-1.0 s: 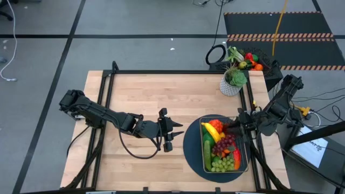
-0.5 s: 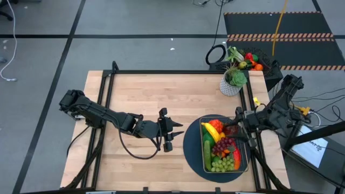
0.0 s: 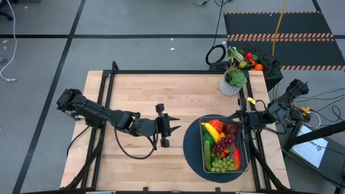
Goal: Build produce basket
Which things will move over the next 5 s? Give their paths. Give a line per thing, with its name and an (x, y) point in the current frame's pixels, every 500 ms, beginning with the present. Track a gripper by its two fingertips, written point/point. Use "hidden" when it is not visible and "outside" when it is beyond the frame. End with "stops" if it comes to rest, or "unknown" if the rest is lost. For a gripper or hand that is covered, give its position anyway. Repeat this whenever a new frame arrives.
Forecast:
robot's left gripper: (180, 119)/(181, 126) (178, 113)/(179, 118) (175, 113)/(176, 117) (165, 117)/(165, 117) (155, 118)/(155, 118) (147, 117)/(147, 117) (147, 117)/(147, 117) (147, 117)/(147, 117) (147, 116)/(147, 117) (145, 116)/(145, 116) (140, 117)/(140, 117)
robot's right gripper: (224, 123)/(223, 120) (223, 119)/(223, 119) (223, 124)/(223, 124) (224, 123)/(224, 123) (222, 125)/(222, 125) (221, 128)/(221, 128) (220, 127)/(220, 127) (217, 121)/(217, 121) (216, 120)/(216, 120) stops

